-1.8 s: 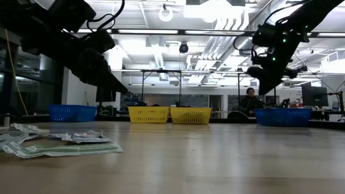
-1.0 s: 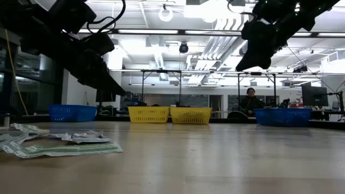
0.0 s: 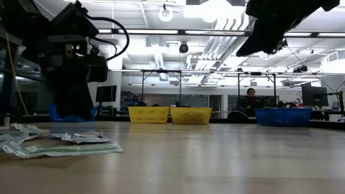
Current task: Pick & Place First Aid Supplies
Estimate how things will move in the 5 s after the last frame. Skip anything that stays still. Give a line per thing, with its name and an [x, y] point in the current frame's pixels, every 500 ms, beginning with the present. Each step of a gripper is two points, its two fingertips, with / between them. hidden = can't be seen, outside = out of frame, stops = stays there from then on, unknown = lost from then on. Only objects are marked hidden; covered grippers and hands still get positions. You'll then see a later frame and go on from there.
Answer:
white packet with red label: [68, 136] [68, 136] [68, 136] [68, 136] [68, 136] [68, 136] [68, 136] [68, 136] [64, 133] [68, 130] [108, 114]
robot's left gripper: [89, 118]/[90, 108] [87, 133]/[90, 123] [77, 145]/[79, 136] [65, 146]/[65, 136] [72, 146]/[72, 136] [83, 143]/[84, 134] [82, 149]/[83, 141] [73, 150]/[72, 142] [68, 147]/[68, 146] [89, 127]/[89, 127] [119, 102]/[119, 102]
robot's right gripper: [237, 55]/[237, 56] [236, 44]/[236, 45] [239, 39]/[239, 39] [240, 39]/[239, 39] [239, 45]/[239, 45] [236, 52]/[235, 52] [236, 52]/[235, 52] [236, 52]/[235, 52] [236, 52]/[236, 52] [237, 54]/[237, 54] [239, 56]/[239, 57]

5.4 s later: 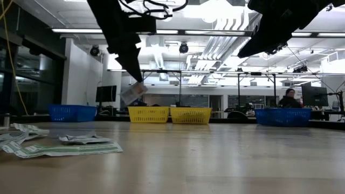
white packet with red label: [134, 93] [139, 92] [149, 88] [150, 88] [140, 98] [137, 105] hidden hidden hidden hidden hidden
robot's left gripper: [139, 81]/[139, 81] [144, 80]/[144, 80] [156, 76]/[156, 76] [149, 78]/[149, 78] [139, 89]/[139, 89] [134, 98]/[134, 98] [136, 101]/[136, 101] [138, 91]/[144, 92] [103, 91]/[107, 92] [57, 106]/[61, 107] [25, 114]/[29, 115]

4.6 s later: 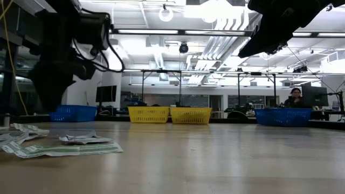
green and white bandage packet: [30, 129] [30, 129] [30, 129] [30, 129] [30, 129] [30, 129] [31, 129] [38, 130] [43, 130] [52, 128] [87, 106]
robot's left gripper: [49, 108]/[53, 109] [19, 115]/[23, 116] [18, 115]/[21, 116] [22, 114]/[27, 111] [7, 126]/[14, 124] [13, 120]/[19, 117] [6, 128]/[13, 125] [20, 125]/[28, 119] [26, 128]/[34, 120] [33, 126]/[34, 125] [75, 96]/[75, 96]

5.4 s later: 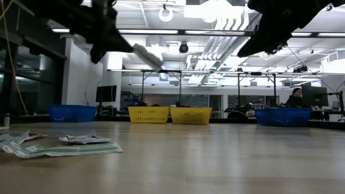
green and white bandage packet: [147, 57] [177, 70] [195, 83] [191, 92] [186, 101] hidden hidden hidden hidden hidden hidden
robot's left gripper: [132, 51]/[132, 51] [168, 60]/[168, 60] [186, 79]/[186, 79] [176, 94]/[176, 94] [179, 93]/[179, 92] [178, 95]/[183, 87] [158, 76]/[162, 70] [114, 90]/[115, 87] [40, 112]/[32, 111] [20, 110]/outside [40, 105]/[14, 103]
robot's right gripper: [239, 56]/[238, 56] [238, 56]/[238, 56] [239, 56]/[239, 57] [240, 56]/[239, 57] [240, 56]/[239, 57] [240, 57]/[240, 58] [244, 62]/[244, 62] [249, 58]/[249, 59] [249, 57]/[248, 58] [247, 55]/[247, 56] [247, 54]/[247, 55]

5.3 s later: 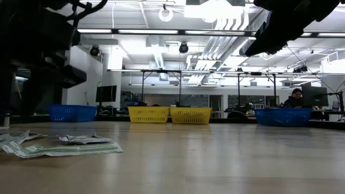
white bandage packet: [2, 128] [2, 128] hidden hidden hidden hidden [72, 108] [101, 123] [119, 132] stops
robot's left gripper: [23, 118]/outside [14, 120]/outside [11, 131]/outside [4, 132]/outside outside outside [78, 75]/[78, 75] [133, 62]/[133, 62] [124, 92]/[119, 93] [135, 116]/[125, 119] [129, 131]/[118, 131]

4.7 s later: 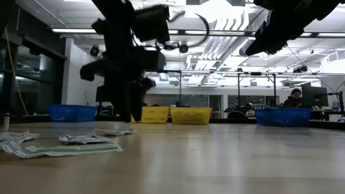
white bandage packet: [119, 132] [119, 129] [120, 126] [126, 120] [150, 102] [175, 84] [184, 78] [183, 91] [184, 100] [185, 106] hidden
robot's left gripper: [135, 120]/[125, 121] [127, 136]/[116, 136] [120, 138]/[120, 138] [121, 117]/[121, 117] [157, 98]/[157, 98] [174, 82]/[174, 82] [179, 76]/[179, 76] [182, 89]/[182, 89] [178, 103]/[178, 103] [179, 104]/[181, 103] [171, 96]/[173, 96]

